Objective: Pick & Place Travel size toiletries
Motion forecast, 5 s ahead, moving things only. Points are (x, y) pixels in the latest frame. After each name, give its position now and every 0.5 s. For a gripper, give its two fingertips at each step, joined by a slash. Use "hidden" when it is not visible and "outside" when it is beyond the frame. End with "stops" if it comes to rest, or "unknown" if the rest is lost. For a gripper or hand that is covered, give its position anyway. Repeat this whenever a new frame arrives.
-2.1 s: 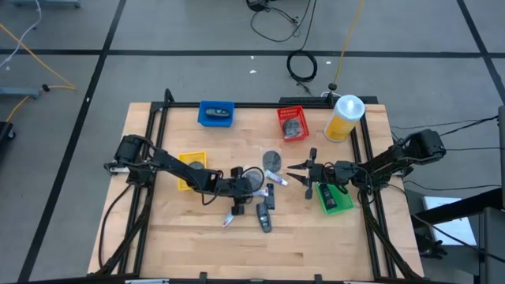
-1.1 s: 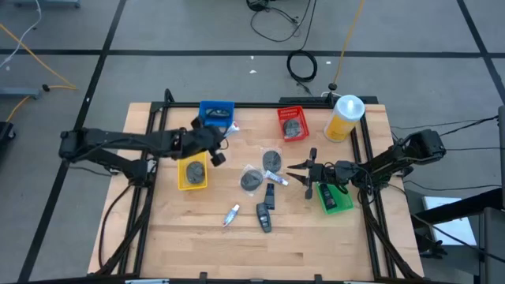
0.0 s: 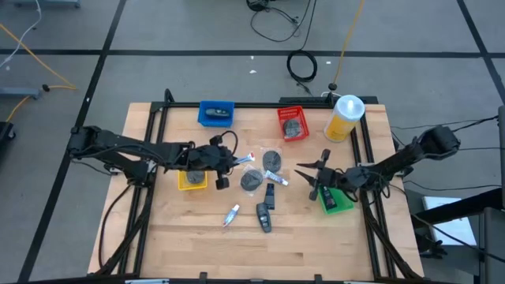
small white toothpaste tube: (245, 159) (248, 166) (261, 179) (260, 185) (261, 188) stops
plastic-wrapped dark round pad: (292, 128) (292, 128) (292, 128) (292, 128) hidden hidden hidden (281, 129) (266, 150) (261, 160) (254, 164)
robot's left gripper: (239, 160)/(239, 163) (244, 174)/(244, 177) (255, 180)/(255, 183) (252, 181)/(252, 190) (243, 163)/(247, 173) (240, 163)/(243, 170) (241, 164)/(243, 170) (240, 163)/(243, 169) (248, 151)/(252, 158) (252, 149)/(259, 163) (261, 161)/(263, 168)
robot's right gripper: (295, 170)/(297, 165) (293, 173)/(295, 168) (292, 175)/(293, 170) (290, 158)/(292, 152) (290, 127)/(295, 120) (289, 127)/(292, 122) (291, 127)/(291, 127) (288, 116)/(288, 116) (270, 153)/(270, 153) (265, 164)/(265, 164) (265, 164)/(265, 164)

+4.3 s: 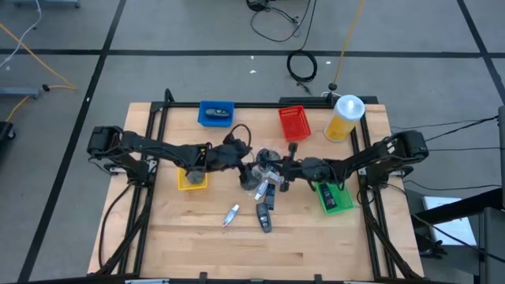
plastic-wrapped dark round pad: (264, 159) (257, 163) (249, 166) (233, 170) (194, 171) stops
robot's left gripper: (253, 149)/(260, 162) (258, 158)/(263, 169) (262, 164)/(262, 164) (229, 177)/(229, 177) (189, 175)/(189, 176) (187, 171)/(188, 174) (192, 170)/(194, 173) (194, 163)/(196, 166) (192, 157)/(196, 163) (198, 159)/(200, 161) (199, 151)/(207, 161)
robot's right gripper: (267, 161)/(267, 161) (265, 164)/(265, 164) (266, 166)/(266, 164) (273, 174)/(274, 166) stops

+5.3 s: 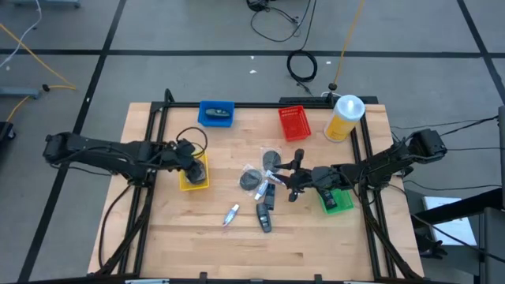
small white toothpaste tube: (276, 177) (276, 177) (276, 177) (278, 176) (280, 168) (283, 159) (286, 156) (286, 151) (285, 150) (285, 136) (289, 121)
robot's left gripper: (195, 158)/(200, 164) (225, 155)/(226, 155) (239, 167)/(240, 170) stops
robot's right gripper: (273, 173)/(274, 166) (279, 177)/(280, 169) (279, 186)/(280, 175) (281, 183)/(281, 179) (280, 182)/(280, 179) (282, 150)/(283, 148) (280, 167)/(283, 158) (284, 157)/(290, 147) (285, 159)/(289, 153) (278, 147)/(279, 145) (293, 123)/(294, 122)

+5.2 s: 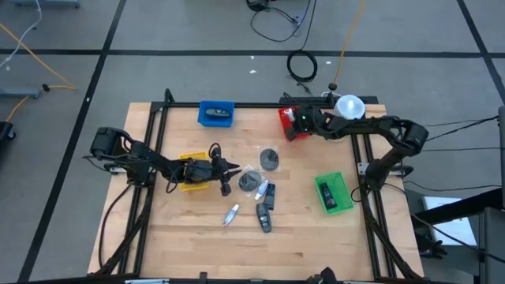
robot's left gripper: (241, 167)/(242, 171) (241, 167)/(242, 171) (241, 167)/(242, 171) (241, 167)/(242, 171) (241, 167)/(242, 171) (240, 167)/(242, 171) (244, 164)/(250, 175) (250, 171)/(251, 175) (244, 167)/(244, 167) (243, 171)/(243, 171) (243, 171)/(243, 171)
robot's right gripper: (291, 121)/(293, 120) (289, 124)/(293, 121) (272, 133)/(275, 127) (263, 188)/(262, 180) (268, 173)/(269, 162) (266, 180)/(266, 168) (266, 180)/(266, 168) (266, 180)/(266, 168) (266, 180)/(266, 168) (258, 183)/(257, 171) (250, 180)/(250, 174)

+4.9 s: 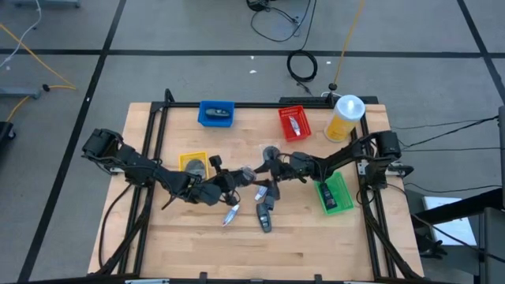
plastic-wrapped dark round pad: (245, 175) (249, 165) (252, 170) (252, 173) (239, 177) (218, 177) (196, 173) (188, 166) (186, 165) hidden hidden
yellow plastic basket: (194, 171) (194, 171) (194, 171) (194, 171) (194, 171) (191, 170) (186, 167) stops
robot's left gripper: (243, 171)/(243, 171) (240, 166)/(243, 174) (248, 167)/(252, 183) (253, 172)/(255, 177) (247, 178)/(248, 179) (211, 183)/(211, 184) (201, 176)/(201, 177) (193, 165)/(194, 167) (187, 160)/(188, 163) (184, 161)/(191, 169) (183, 152)/(183, 153)
robot's right gripper: (251, 181)/(250, 173) (256, 168)/(256, 167) (257, 171)/(257, 171) (257, 173)/(257, 173) (257, 179)/(257, 174) stops

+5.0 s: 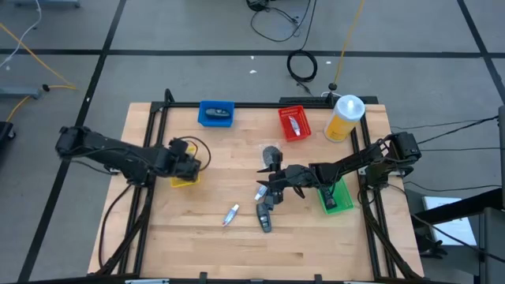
robot's left gripper: (183, 152)/(183, 153) (179, 164)/(180, 164) (185, 160)/(185, 160) (186, 168)/(187, 168) (190, 164)/(190, 164) (203, 164)/(204, 164) (208, 160)/(208, 160) (212, 161)/(212, 162) stops
robot's right gripper: (257, 180)/(257, 172) (257, 180)/(257, 172) (257, 180)/(257, 172) (257, 180)/(257, 172) (257, 180)/(257, 172) (256, 180)/(257, 172) (257, 180)/(257, 171) (273, 172)/(274, 164) (273, 183)/(273, 170) (270, 205)/(264, 190) (269, 225)/(258, 211)

